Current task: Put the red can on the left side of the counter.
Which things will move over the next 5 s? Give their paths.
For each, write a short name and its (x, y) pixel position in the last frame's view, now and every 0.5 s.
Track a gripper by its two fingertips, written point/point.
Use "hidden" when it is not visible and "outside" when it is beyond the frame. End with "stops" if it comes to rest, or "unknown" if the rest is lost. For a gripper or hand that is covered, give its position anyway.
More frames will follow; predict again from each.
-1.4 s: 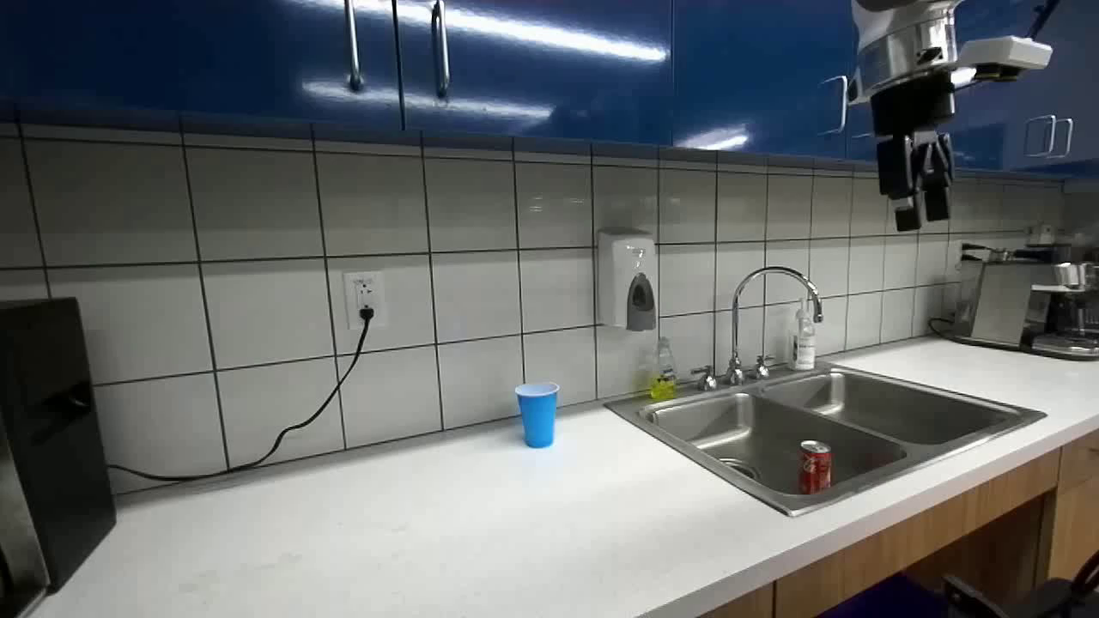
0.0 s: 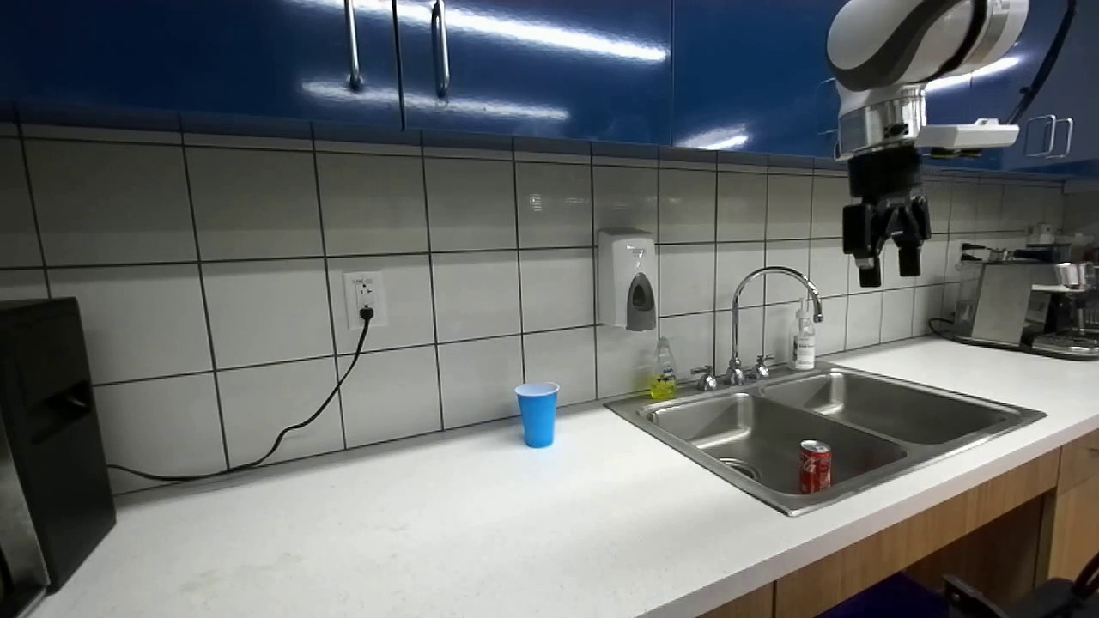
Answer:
gripper: (907, 276)/(874, 287) (881, 318)/(845, 331) (871, 353)/(836, 368) (864, 387)/(827, 400) (854, 407)/(817, 418) (838, 415)/(802, 425) (833, 422)/(798, 431) (832, 422)/(798, 430) (832, 422)/(798, 430) (833, 426)/(799, 435) (835, 447)/(800, 455)

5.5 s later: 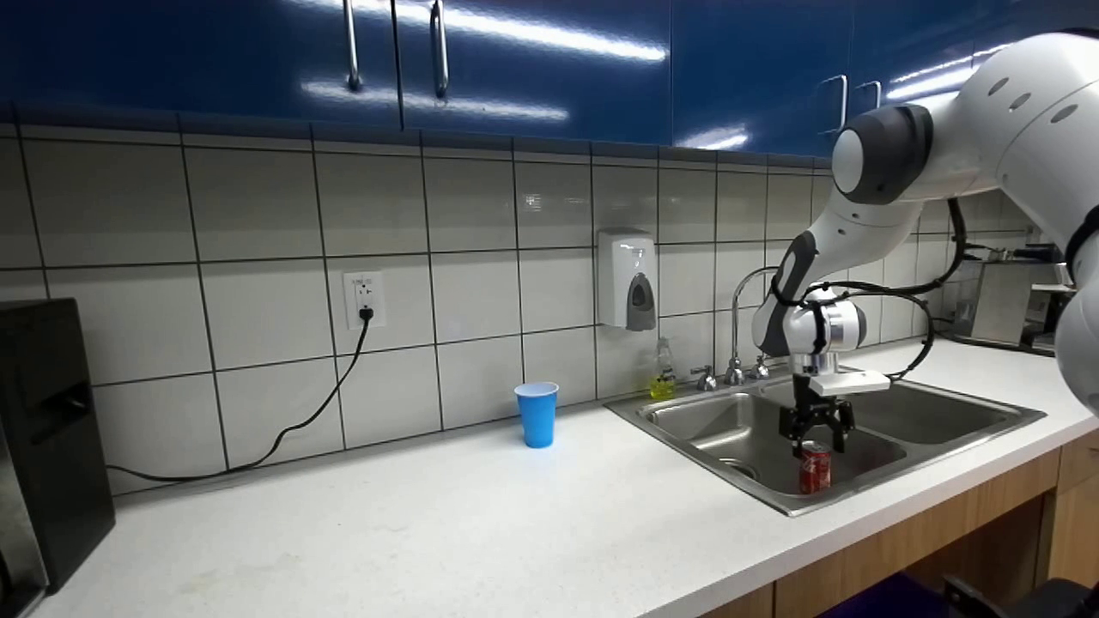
red soda can: (814, 469) (814, 469) (814, 469) (814, 469) (814, 469) (814, 469) (812, 466) (806, 447) (798, 424) (785, 416) (761, 410)
gripper: (838, 451)/(802, 458) (837, 452)/(801, 459) (834, 454)/(799, 461) (834, 453)/(799, 460) (832, 455)/(797, 462) (830, 465)/(805, 469) (829, 465)/(805, 469) (821, 439)/(797, 443) (814, 415)/(792, 422) (796, 404)/(779, 414) (770, 398)/(760, 411)

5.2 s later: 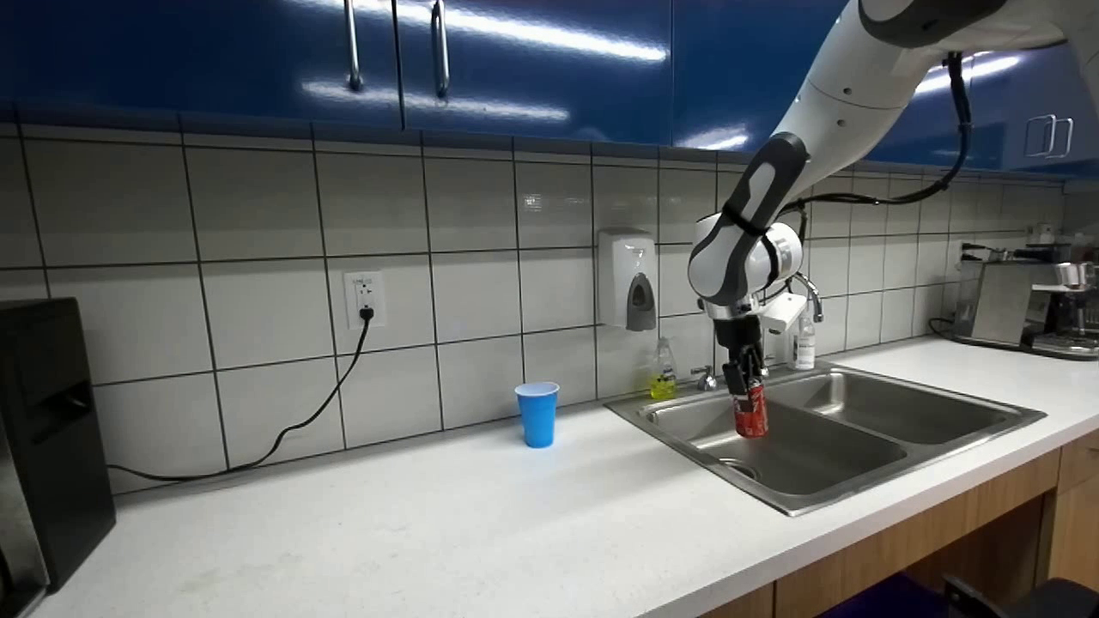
red soda can: (750, 407) (717, 423) (687, 434) (671, 450) stops
gripper: (757, 395)/(750, 409) (721, 408)/(721, 423) (688, 420)/(693, 435) (671, 436)/(680, 452) (667, 434)/(681, 454) (664, 422)/(678, 444) (666, 403)/(677, 425) (689, 391)/(688, 412) (739, 385)/(721, 402) (795, 392)/(767, 407) (833, 406)/(800, 421)

